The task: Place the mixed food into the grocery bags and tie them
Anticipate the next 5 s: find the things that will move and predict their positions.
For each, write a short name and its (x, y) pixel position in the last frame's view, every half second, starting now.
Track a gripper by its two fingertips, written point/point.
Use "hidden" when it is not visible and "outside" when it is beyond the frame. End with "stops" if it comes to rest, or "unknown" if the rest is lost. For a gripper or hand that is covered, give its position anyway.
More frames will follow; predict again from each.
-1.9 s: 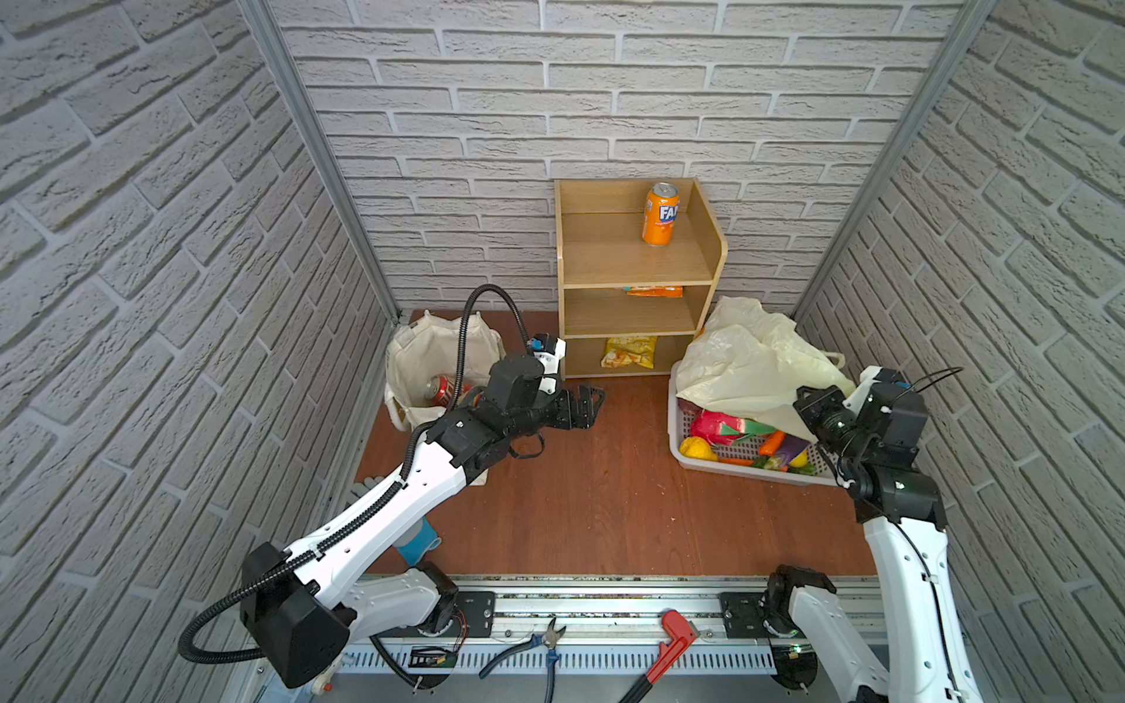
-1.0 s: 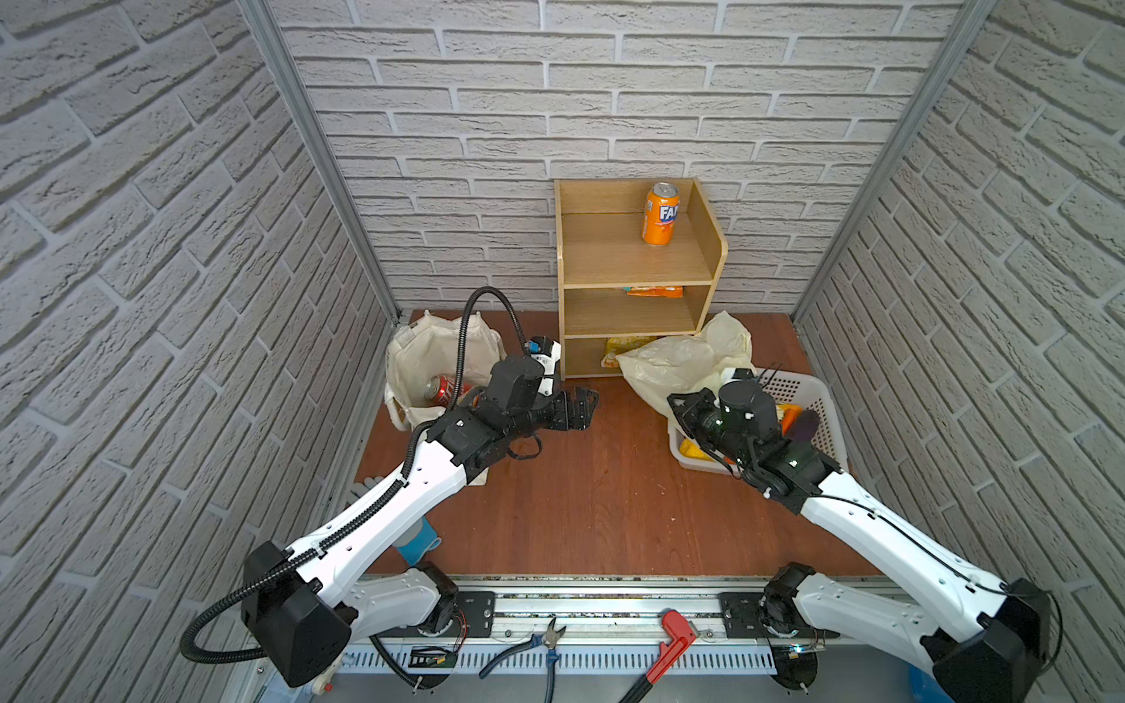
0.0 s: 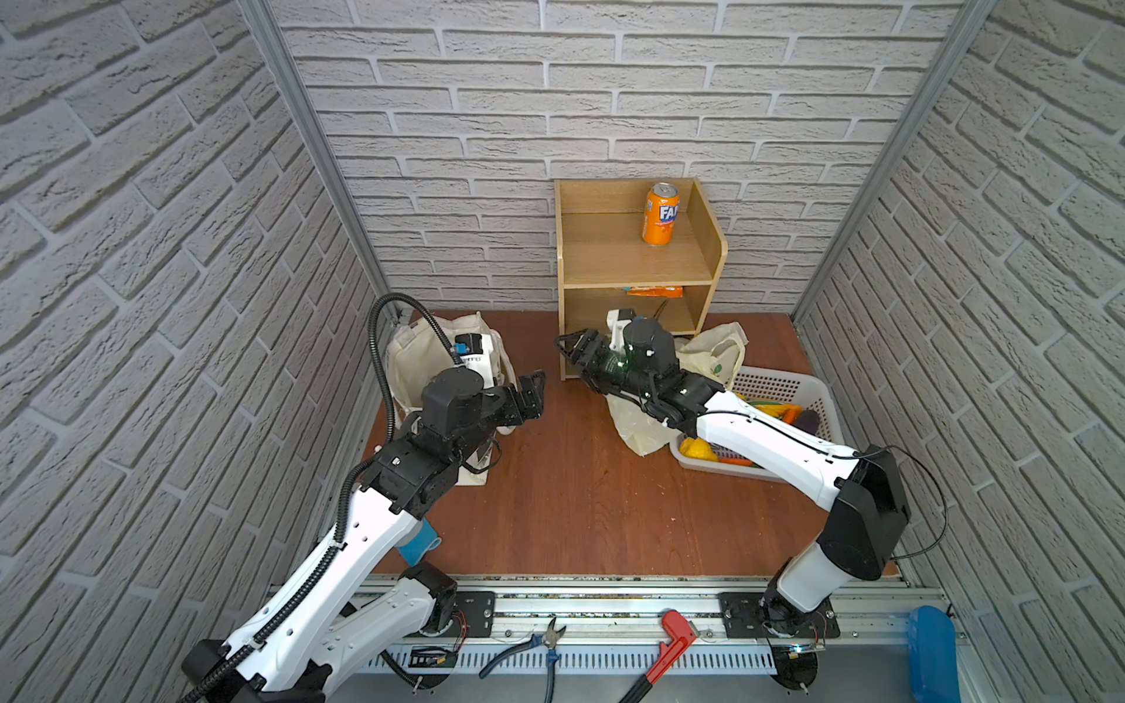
pale yellow plastic bag: (675, 387) (644, 401) (631, 402) (631, 402) (631, 403) (633, 406) (623, 415) (616, 418) (606, 419) (585, 424) (588, 422)
robot's left gripper: (498, 380)/(542, 375) (525, 378)/(568, 377) (563, 388)/(605, 397) (565, 389)/(607, 398) (565, 385)/(607, 395) (573, 362)/(614, 385) (590, 356)/(626, 385) (594, 351)/(618, 369) (596, 356)/(596, 356) (578, 361)/(578, 361) (575, 365)/(575, 365)
robot's right gripper: (553, 341)/(568, 361) (602, 330)/(616, 348) (676, 363)/(702, 381) (677, 376)/(702, 391) (683, 384)/(683, 384) (659, 346)/(659, 347) (615, 338)/(615, 339) (605, 342)/(606, 342) (630, 349)/(646, 357) (653, 423)/(684, 423) (640, 417)/(651, 419)

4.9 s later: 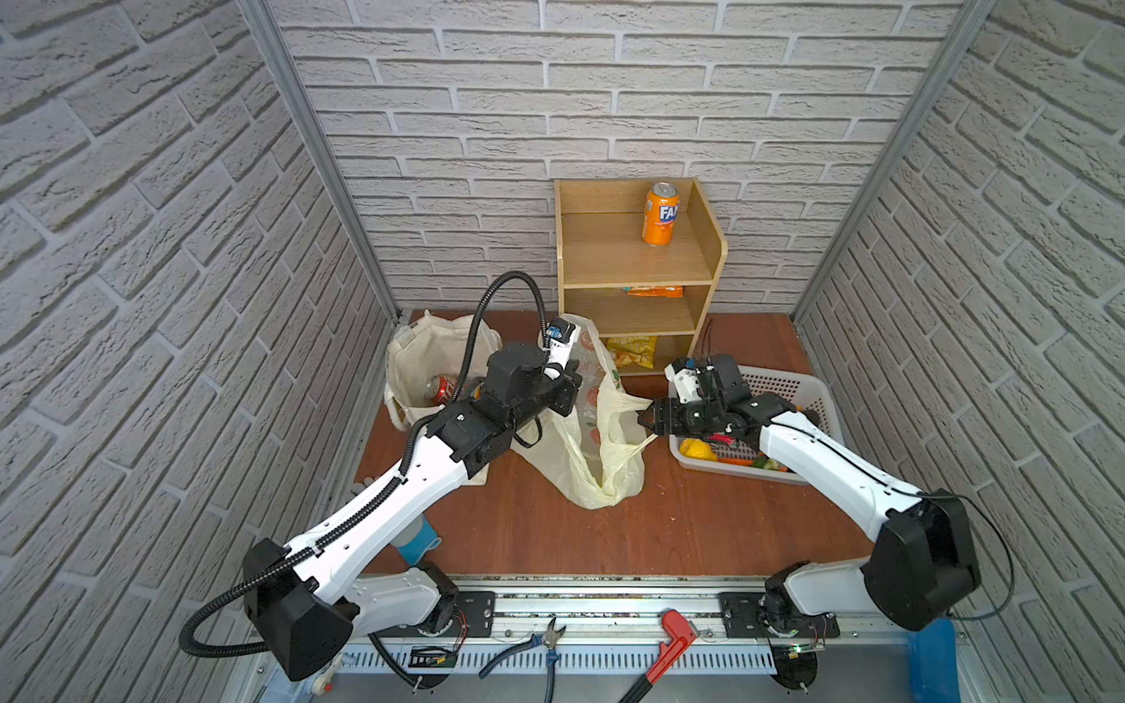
purple eggplant: (798, 436) (798, 436) (798, 436) (798, 436) (798, 436) (785, 424) (752, 394) (718, 364) (639, 360) (568, 385) (580, 425)
robot's left gripper: (575, 363)/(575, 363) (530, 368)/(530, 368) (525, 377)/(526, 377) (530, 389)/(530, 389) (535, 389)/(535, 389) (542, 387)/(542, 387) (546, 389)/(547, 389) (551, 390)/(551, 390) (555, 386)/(555, 386) stops
robot's right gripper: (639, 421)/(663, 423) (686, 381)/(687, 382) (678, 383)/(689, 390) (737, 367)/(756, 385) (801, 405)/(827, 435) (784, 436)/(807, 462) (785, 439)/(793, 448) (765, 377)/(774, 386) (602, 368)/(613, 366) (565, 401)/(576, 394) (579, 441)/(588, 433)

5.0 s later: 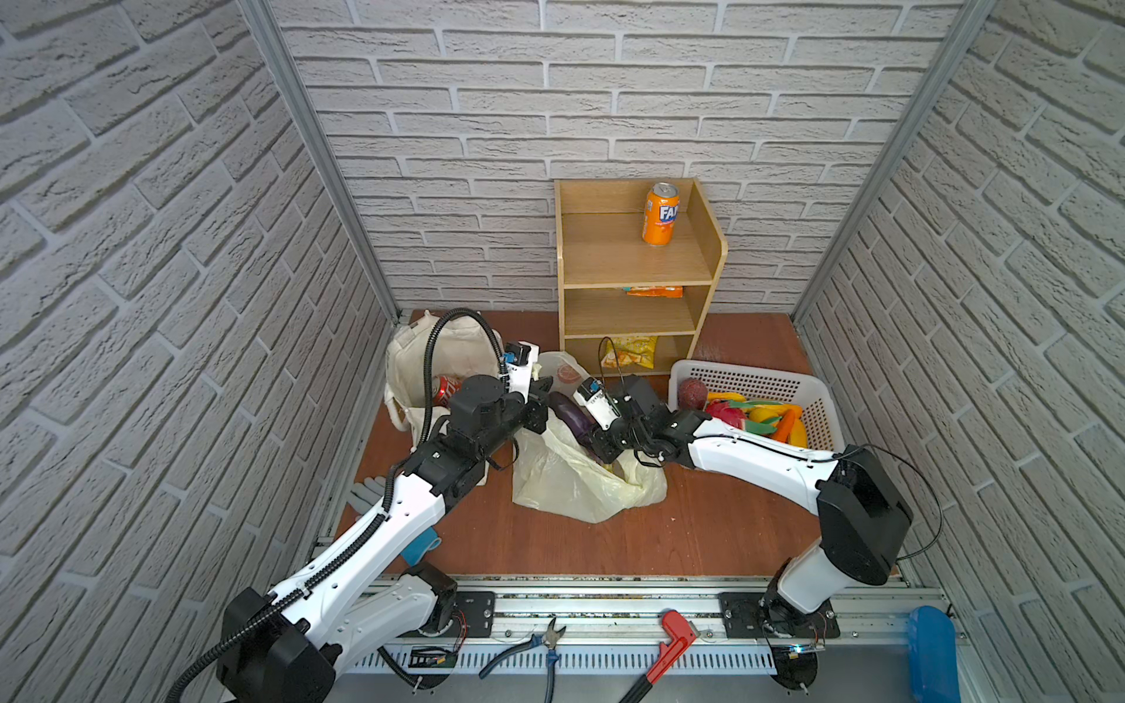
orange carrot with green leaves: (779, 438) (779, 438) (779, 438) (779, 438) (779, 438) (779, 439) (770, 417) (759, 390) (749, 362) (663, 384) (577, 406)
robot's right gripper: (579, 441)/(588, 433) (581, 457)/(597, 442) (600, 407)/(621, 397) (739, 375)/(763, 386) (780, 438)/(798, 455) (770, 438)/(785, 452) (769, 440)/(777, 448) (796, 403)/(804, 413) (740, 364)/(749, 370) (608, 374)/(618, 371) (570, 412)/(579, 406)

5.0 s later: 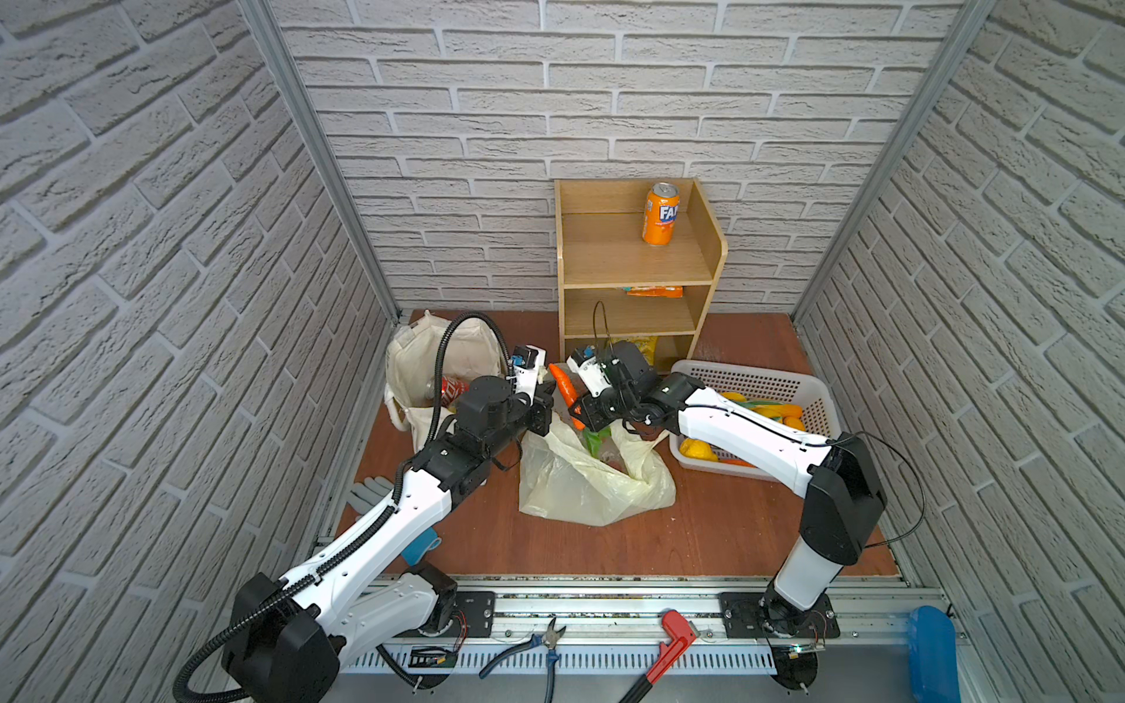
pale yellow plastic bag: (592, 453) (589, 457) (587, 460) (587, 460) (587, 460) (592, 424) (596, 387) (599, 392) stops
orange carrot with green leaves: (577, 406) (587, 441) (596, 469) (596, 469) (596, 469) (604, 438) (612, 408) (610, 409) (612, 417) stops
robot's left gripper: (554, 384)/(554, 384) (553, 381)/(554, 381) (553, 382)/(553, 382) (553, 382)/(553, 382) (553, 381)/(553, 382) (548, 373)/(548, 373) (549, 327)/(549, 327) (552, 364)/(552, 364) (557, 355)/(557, 355) (556, 346)/(565, 350) (526, 337)/(554, 349)
robot's right gripper: (570, 412)/(579, 406) (574, 452)/(589, 440) (604, 411)/(626, 402) (665, 445)/(693, 449) (658, 440)/(679, 447) (666, 403)/(667, 404) (667, 332)/(668, 333) (664, 336)/(664, 337) (665, 345)/(671, 346) (675, 342)/(693, 342) (609, 353)/(630, 348)

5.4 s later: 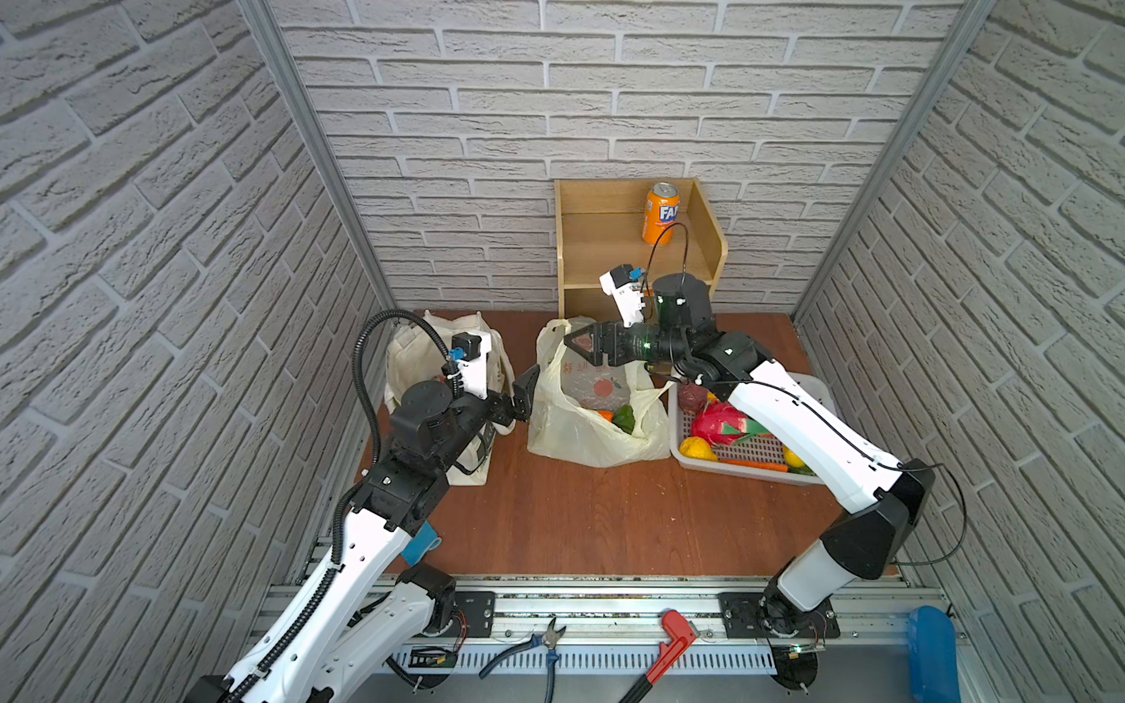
robot's left gripper: (487, 353)/(535, 367) (483, 367)/(530, 380) (507, 358)/(551, 379) (541, 322)/(579, 354) (571, 329)/(585, 343) (574, 349)/(582, 356) (583, 358)/(583, 358) (587, 360)/(587, 360) (589, 364)/(590, 364) (581, 361)/(590, 371) (570, 358)/(587, 375)
robot's right gripper: (565, 340)/(589, 335) (559, 322)/(561, 322) (570, 312)/(570, 312) (575, 326)/(576, 326) (575, 325)/(575, 325) (576, 329)/(577, 329) (589, 319)/(613, 310) (585, 322)/(600, 305) (571, 326)/(576, 317) (574, 315)/(575, 314) (579, 315)/(580, 315)

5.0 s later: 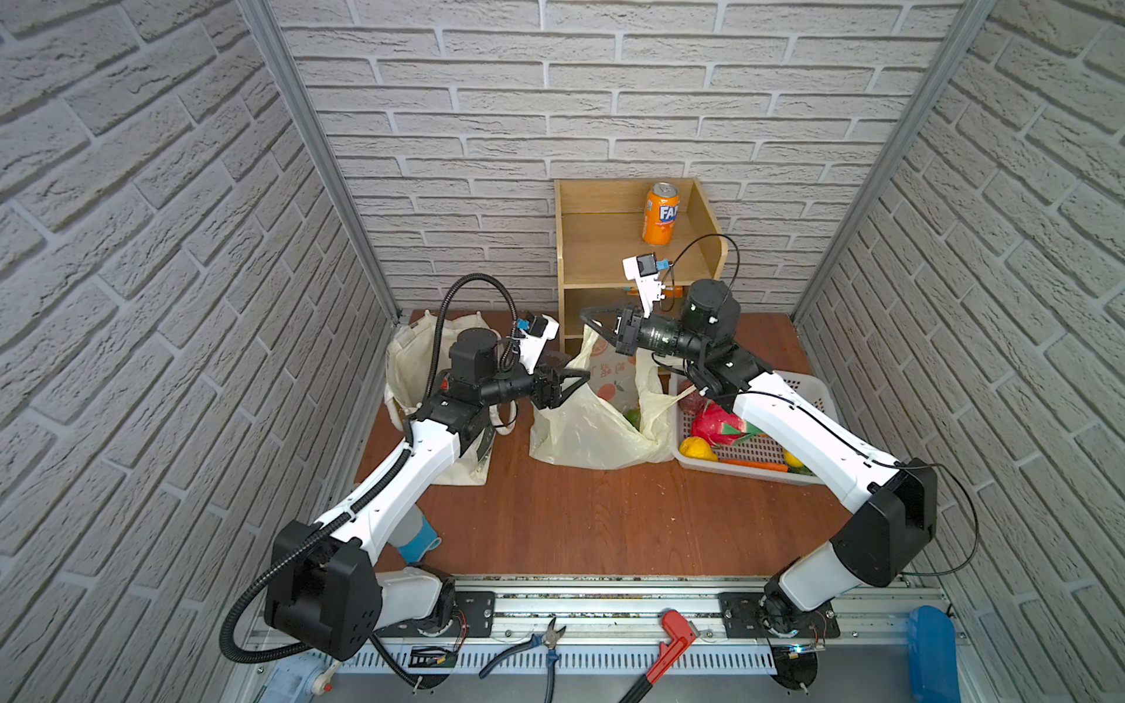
robot's left gripper: (570, 358)/(587, 375) (574, 330)/(592, 354) (592, 331)/(599, 342) (591, 355)/(597, 363) (594, 355)/(594, 355) (583, 358)/(584, 358) (576, 357)/(576, 358) (578, 360)/(578, 360) (573, 360)/(573, 360) (570, 349)/(570, 350) (569, 349)/(569, 350)
robot's right gripper: (579, 315)/(580, 315) (576, 319)/(576, 319) (577, 318)/(577, 318) (577, 317)/(578, 316) (578, 318)/(582, 315) (676, 326)/(695, 331) (698, 369)/(722, 381) (694, 376)/(699, 379) (727, 307)/(728, 308) (699, 323)/(700, 323) (690, 323)/(691, 323)

